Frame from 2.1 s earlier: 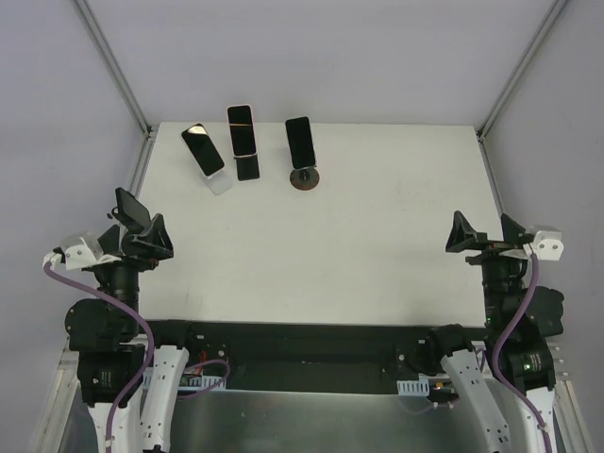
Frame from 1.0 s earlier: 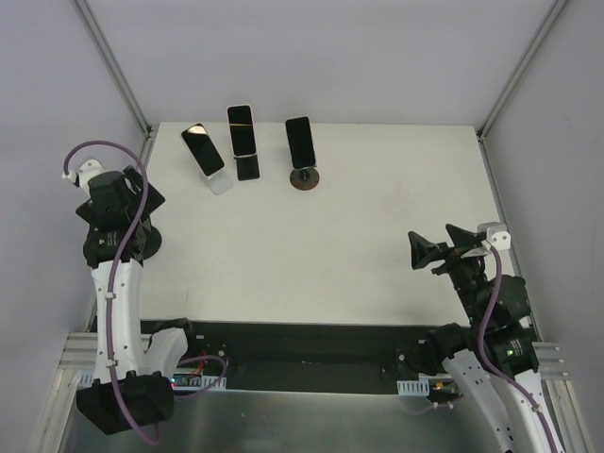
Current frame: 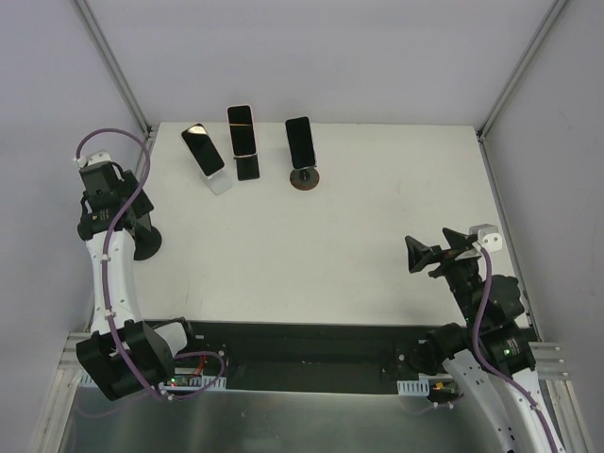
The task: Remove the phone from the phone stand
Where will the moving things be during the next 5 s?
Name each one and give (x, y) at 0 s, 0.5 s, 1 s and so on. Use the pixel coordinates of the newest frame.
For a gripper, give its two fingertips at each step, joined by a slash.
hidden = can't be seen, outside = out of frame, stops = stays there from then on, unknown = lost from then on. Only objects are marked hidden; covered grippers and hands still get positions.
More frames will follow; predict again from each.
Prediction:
black clamp stand with round base: (142, 232) (155, 232) (215, 231) (274, 231) (286, 232) (286, 232) (286, 232) (286, 232) (286, 232) (286, 233) (289, 238)
black phone: (133, 210) (151, 210) (220, 210) (286, 211) (299, 213) stops
robot's left gripper: (122, 211)/(142, 202) (141, 206)/(143, 205) (212, 205)/(215, 205) (282, 206)/(285, 206) (291, 205)/(301, 205) (258, 182)/(288, 179) (217, 217)/(245, 218) (220, 225)/(248, 230) (220, 222)/(247, 226) (219, 221)/(247, 226) (238, 221)/(265, 236)
robot's right gripper: (407, 236)/(442, 229) (405, 237)/(440, 229) (405, 237)/(440, 229) (402, 239)/(436, 230) (389, 244)/(420, 230) (368, 248)/(395, 235) (317, 217)/(345, 208) (288, 206)/(320, 192) (289, 206)/(318, 198) (290, 208)/(304, 204) (299, 208)/(302, 207)

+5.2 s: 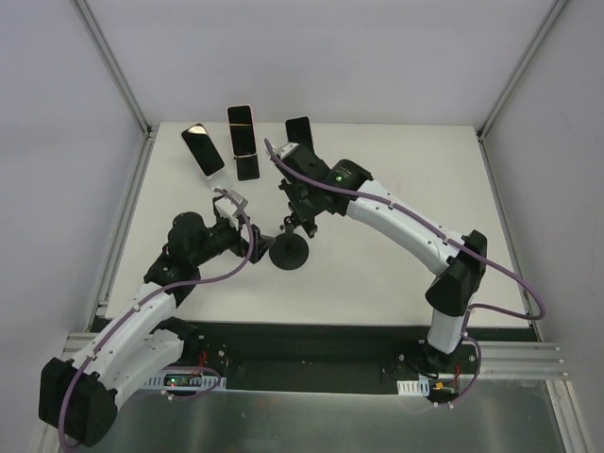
black phone: (304, 215) (306, 215) (307, 215) (307, 215) (307, 215) (308, 214) (308, 213) (308, 214) (309, 215) (311, 220) (312, 225)
robot's left gripper: (251, 218)/(275, 237) (275, 211)/(295, 231) (291, 217)/(301, 229) (296, 219)/(304, 229) (299, 221)/(304, 227) (300, 221)/(305, 227) (300, 222)/(305, 227) (300, 222)/(304, 228) (299, 221)/(304, 227) (297, 223)/(303, 228) (300, 227)/(305, 232)
robot's right gripper: (303, 211)/(306, 209) (304, 213)/(307, 211) (304, 213)/(306, 211) (304, 213)/(306, 211) (301, 216)/(311, 209) (300, 217)/(317, 208) (296, 204)/(307, 197) (298, 209)/(309, 201) (302, 208)/(304, 206) (303, 213)/(305, 211) (311, 220)/(314, 218)

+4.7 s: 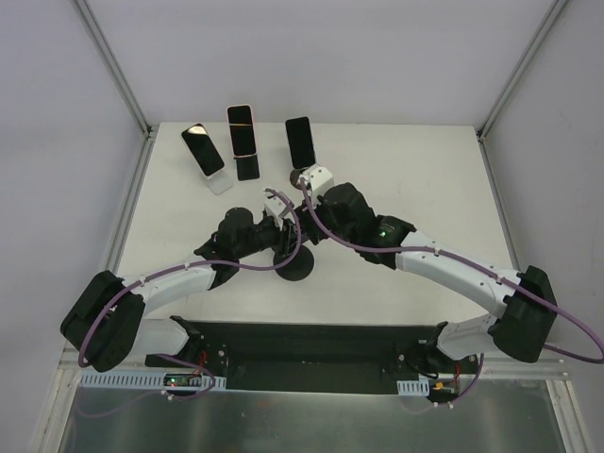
black clamp stand with round base: (295, 247) (294, 250) (291, 253) (292, 250) (292, 245) (273, 236) (224, 223) (176, 222) (153, 225) (145, 225) (145, 225)
black phone: (311, 223) (313, 226) (311, 231) (326, 225) (341, 213) (359, 208) (396, 223) (416, 233) (434, 244) (452, 243) (453, 231)
robot's left gripper: (298, 226)/(303, 231) (299, 227)/(305, 232) (298, 228)/(304, 233) (298, 230)/(304, 235) (294, 226)/(300, 231) (285, 223)/(291, 227) (215, 204)/(223, 204) (142, 208)/(151, 205) (134, 213)/(161, 205) (151, 207)/(189, 202) (179, 217)/(215, 219)
robot's right gripper: (308, 218)/(311, 216) (313, 219)/(316, 218) (318, 220)/(321, 219) (321, 215)/(325, 214) (349, 204)/(352, 204) (356, 195)/(359, 195) (397, 211)/(401, 211) (417, 218)/(420, 218) (436, 227)/(439, 227) (457, 225)/(460, 225) (454, 216)/(460, 215)

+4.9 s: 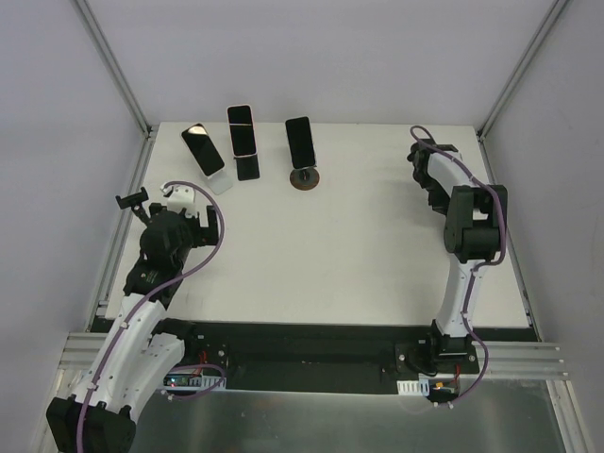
robot's left gripper: (178, 218)/(214, 219) (182, 216)/(218, 219) (182, 216)/(218, 219) (183, 215)/(219, 219) (184, 214)/(220, 218) (185, 214)/(220, 218) (185, 214)/(220, 218) (186, 214)/(222, 219) (190, 216)/(225, 221) (193, 221)/(228, 226) (195, 221)/(229, 227)
robot's right gripper: (455, 216)/(461, 215) (442, 212)/(461, 210) (431, 209)/(460, 209) (413, 185)/(444, 190) (404, 209)/(431, 218) (410, 211)/(436, 222) (410, 208)/(436, 219) (372, 162)/(399, 165) (306, 144)/(333, 138) (292, 148)/(319, 141) (288, 153)/(315, 145)

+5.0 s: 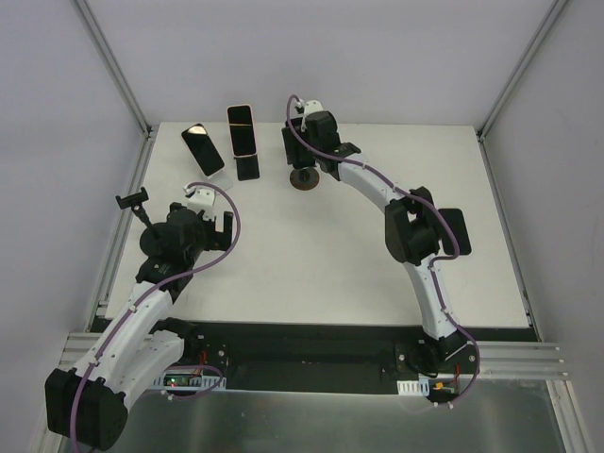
black phone with silver edge: (301, 143) (299, 143) (300, 143) (303, 147) (305, 152) (304, 145) (330, 147) (392, 197) (414, 219) (423, 230) (422, 233)
robot's right gripper: (289, 152)/(315, 145) (288, 151)/(315, 143) (289, 154)/(315, 148) (294, 157)/(317, 153) (296, 165)/(319, 160) (294, 157)/(316, 151) (320, 155)/(345, 149) (384, 212)/(409, 210) (406, 235)/(430, 236) (411, 243)/(435, 244) (410, 243)/(437, 243)

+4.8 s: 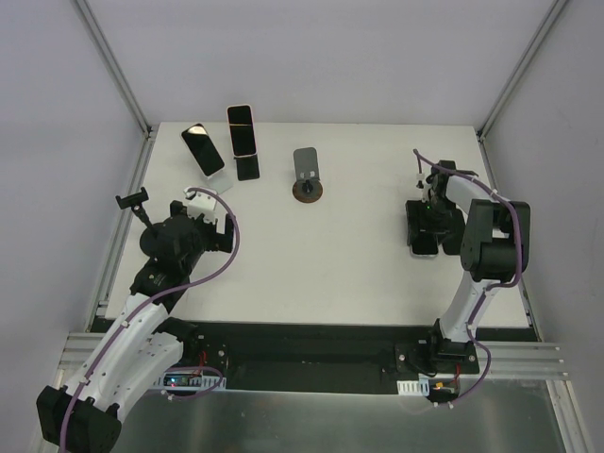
grey stand with round wooden base: (307, 176) (307, 176) (307, 176) (307, 176) (307, 176) (307, 176) (307, 176) (307, 176) (306, 176) (300, 182) (266, 205)
robot's left gripper: (197, 216)/(232, 224) (197, 215)/(232, 224) (197, 214)/(232, 223) (197, 214)/(232, 223) (197, 213)/(232, 222) (201, 215)/(235, 224) (233, 196)/(264, 197) (279, 173)/(305, 174) (287, 181)/(308, 182) (299, 180)/(302, 180) (263, 210)/(268, 211)
robot's right gripper: (412, 243)/(436, 243) (409, 240)/(439, 239) (411, 237)/(435, 235) (415, 234)/(437, 231) (416, 234)/(439, 230) (385, 199)/(414, 195) (389, 186)/(421, 183) (409, 209)/(444, 207) (422, 219)/(459, 219) (420, 221)/(457, 220) (414, 220)/(450, 220)

